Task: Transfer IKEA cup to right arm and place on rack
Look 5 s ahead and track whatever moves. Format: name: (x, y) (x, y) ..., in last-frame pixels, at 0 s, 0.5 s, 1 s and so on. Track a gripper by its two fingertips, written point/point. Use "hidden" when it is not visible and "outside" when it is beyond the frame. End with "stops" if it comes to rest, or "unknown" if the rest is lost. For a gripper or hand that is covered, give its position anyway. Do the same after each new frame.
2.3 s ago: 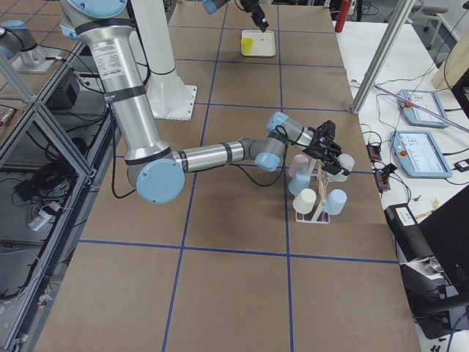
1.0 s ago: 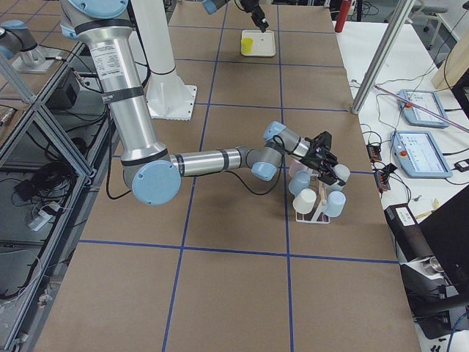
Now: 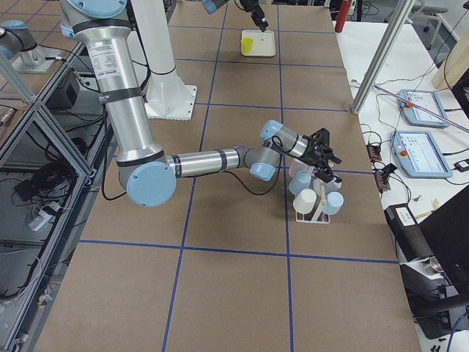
robot's left gripper: (266, 30)/(268, 25) (267, 25)/(269, 22) (269, 18)/(268, 21) (261, 19)/(257, 24) (259, 25)/(255, 31) (259, 27)/(255, 34) (257, 31)/(253, 37) (255, 33)/(250, 39) (253, 33)/(248, 40) (251, 36)/(246, 42) (248, 40)/(247, 42)
robot's right gripper: (340, 163)/(341, 181) (338, 138)/(340, 158) (317, 92)/(315, 115) (299, 63)/(293, 87) (289, 55)/(282, 78) (286, 56)/(279, 79) stops

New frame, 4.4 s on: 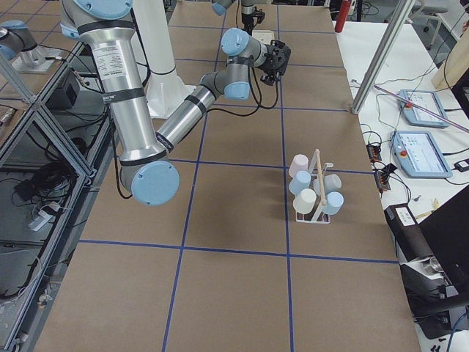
yellow cup: hidden hidden hidden hidden hidden (285, 22) (288, 25) (290, 27) (288, 28) (282, 31) (277, 34)
robot's left gripper: (251, 35)/(246, 42) (249, 39)/(246, 43) (246, 37)/(246, 38) (256, 22)/(256, 22) (273, 18)/(273, 19) (286, 20)/(286, 19) (289, 24)/(289, 24) (289, 32)/(289, 32) (285, 33)/(286, 32) (279, 37)/(279, 36) (275, 37)/(275, 37)
robot's right gripper: (286, 57)/(279, 79) (286, 57)/(279, 80) (286, 56)/(279, 79) (284, 55)/(278, 78) (283, 56)/(277, 79) (284, 55)/(278, 78) (284, 55)/(278, 78) (286, 45)/(279, 68) (280, 33)/(274, 55) stops

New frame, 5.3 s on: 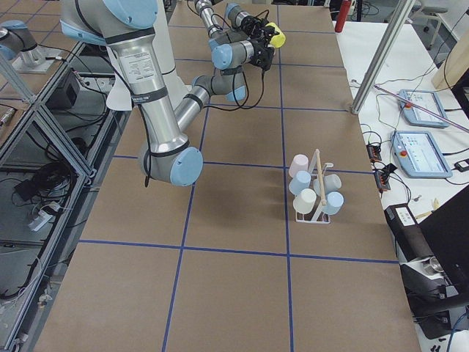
yellow cup: (275, 35) (273, 41) (271, 44) (269, 44) (268, 44) (269, 43) (269, 42) (280, 46) (298, 57) (320, 82) (330, 109)
robot's left gripper: (270, 41)/(271, 40) (268, 47)/(268, 46) (266, 48)/(266, 48) (264, 50)/(265, 49) (264, 50)/(264, 49) (263, 50)/(264, 49) (260, 55)/(266, 42) (258, 57)/(267, 37) (261, 55)/(269, 36) (266, 60)/(271, 43) (273, 56)/(276, 45)
robot's right gripper: (278, 33)/(273, 54) (278, 34)/(273, 55) (278, 34)/(273, 55) (278, 34)/(273, 55) (278, 34)/(273, 55) (278, 34)/(273, 54) (279, 36)/(275, 51) (287, 36)/(283, 51) (309, 49)/(305, 65) (330, 75)/(327, 91) (343, 100)/(340, 114)

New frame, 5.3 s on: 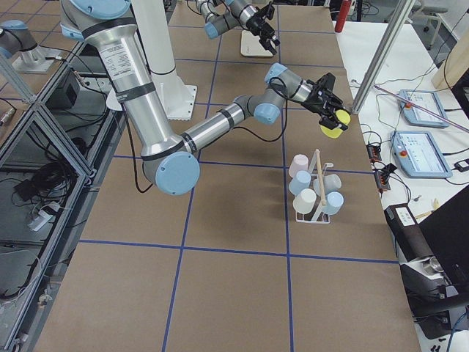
yellow cup: (335, 124) (337, 135) (340, 146) (339, 155) (334, 161) (331, 164) (328, 167) (326, 169) (326, 169) (326, 169) hidden
robot's left gripper: (277, 52)/(279, 44) (278, 50)/(280, 43) (278, 50)/(280, 44) (278, 50)/(280, 44) (278, 50)/(280, 44) (277, 51)/(280, 45) (277, 52)/(279, 46) (277, 52)/(279, 46) (280, 41)/(281, 37) (288, 20)/(286, 24) (293, 8)/(287, 16)
robot's right gripper: (349, 116)/(347, 128) (357, 138)/(356, 150) (355, 144)/(355, 156) (352, 148)/(352, 160) (346, 153)/(346, 165) (342, 154)/(342, 165) (341, 154)/(341, 166) (339, 149)/(340, 166) (346, 143)/(349, 162) (334, 154)/(341, 177) (309, 185)/(320, 208)

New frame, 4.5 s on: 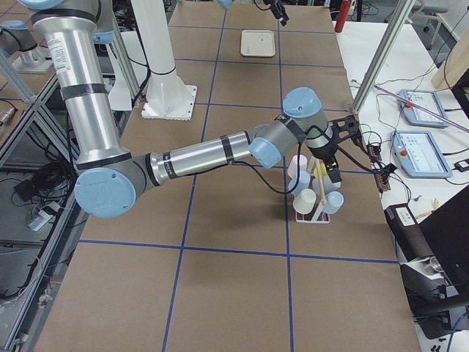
robot's left gripper: (289, 19)/(286, 24) (293, 7)/(287, 15) outside/(287, 8) outside outside/(285, 2) outside/(285, 0) outside outside stops
robot's right gripper: (333, 157)/(339, 179) (307, 187)/(318, 210) (292, 191)/(303, 212) (291, 193)/(304, 214) (286, 201)/(299, 222) (282, 203)/(294, 225) (279, 200)/(288, 222) (277, 198)/(285, 221) (276, 200)/(283, 224) (275, 212)/(280, 236) (272, 224)/(276, 250)

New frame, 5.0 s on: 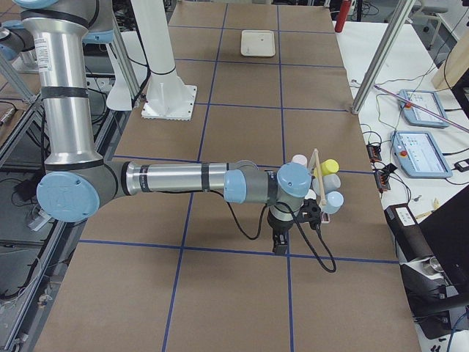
robot's right gripper: (272, 224)/(276, 250) (275, 221)/(277, 247) (273, 219)/(275, 244) (265, 222)/(265, 248) (262, 222)/(262, 248) (262, 222)/(262, 248) (257, 226)/(256, 252) (257, 227)/(256, 253) stops

